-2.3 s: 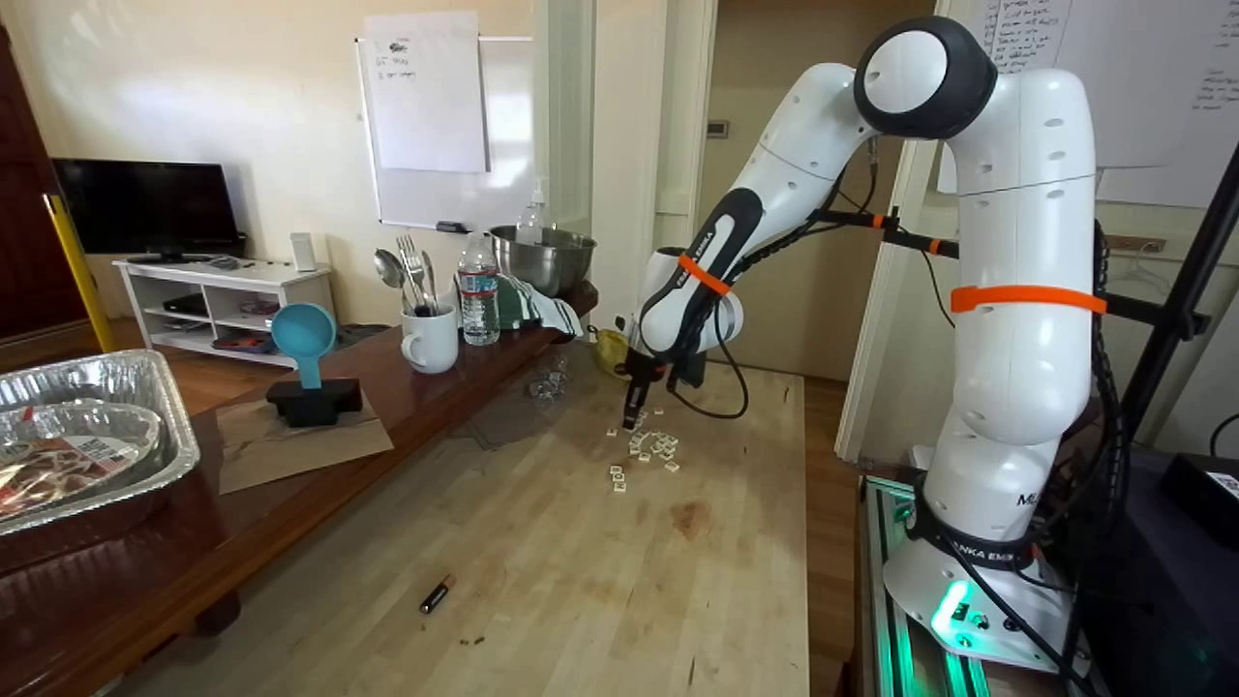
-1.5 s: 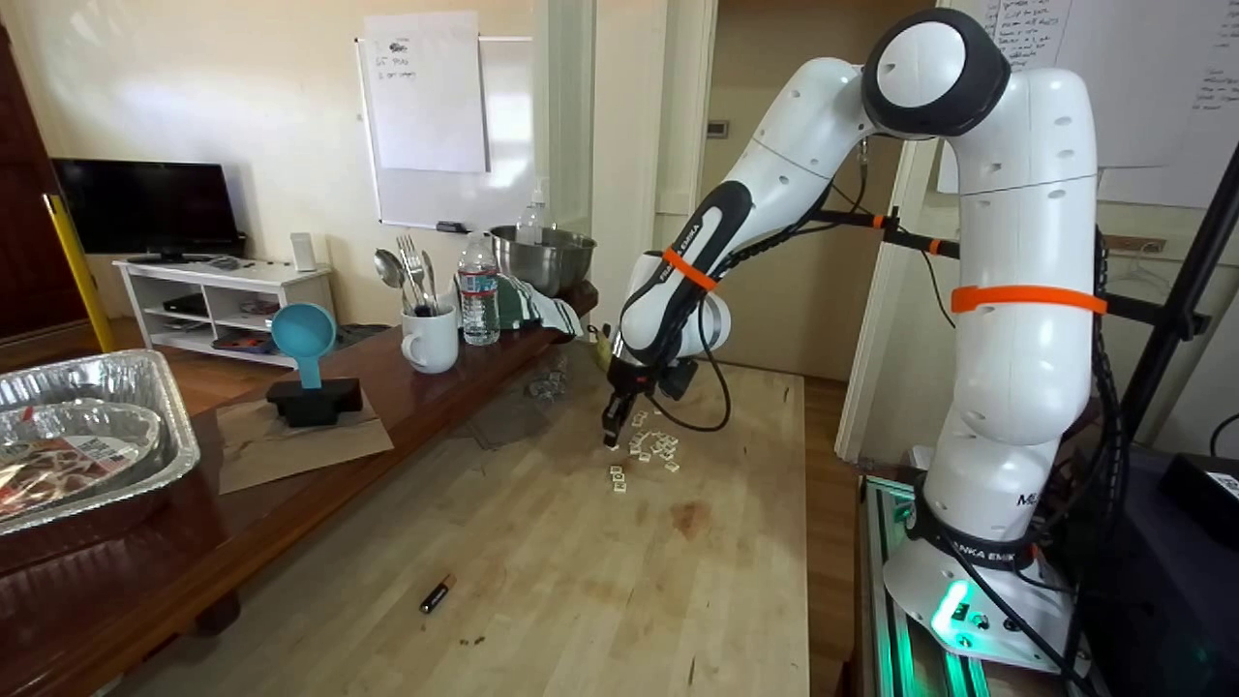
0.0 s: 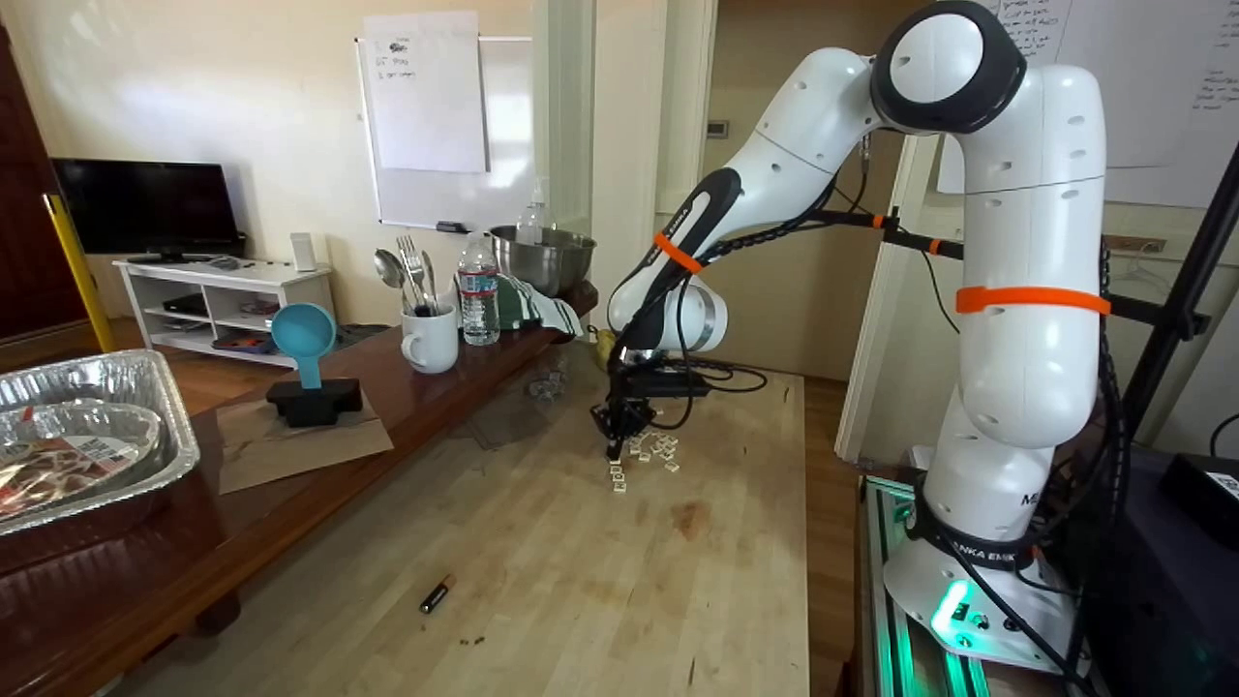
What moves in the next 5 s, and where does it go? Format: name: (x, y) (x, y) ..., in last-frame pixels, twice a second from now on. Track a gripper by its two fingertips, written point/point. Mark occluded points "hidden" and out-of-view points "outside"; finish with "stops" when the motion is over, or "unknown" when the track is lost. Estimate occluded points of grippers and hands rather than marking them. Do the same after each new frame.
gripper: (613, 457)/(613, 457) (616, 462)/(616, 463) (616, 463)/(616, 463) (611, 453)/(611, 453) (623, 432)/(623, 432) (641, 407)/(641, 407) (637, 409)/(637, 410) (637, 420)/(637, 420) (630, 421)/(629, 421) (617, 430)/(617, 430) (617, 437)/(617, 437)

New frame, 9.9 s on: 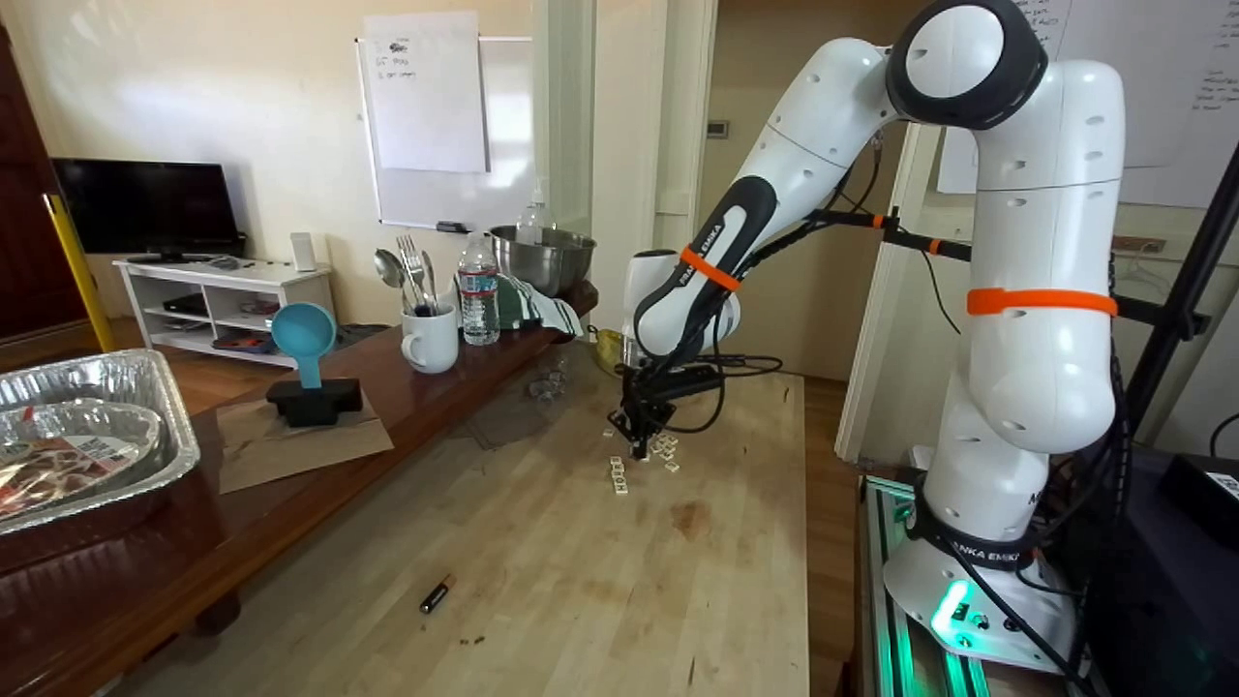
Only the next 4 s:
gripper: (640, 456)/(639, 456) (633, 447)/(632, 448) (635, 432)/(635, 432) (631, 430)/(630, 430) (623, 438)/(622, 438) (620, 443)/(619, 444) (629, 434)/(629, 434) (624, 429)/(624, 429) (616, 428)/(610, 434)

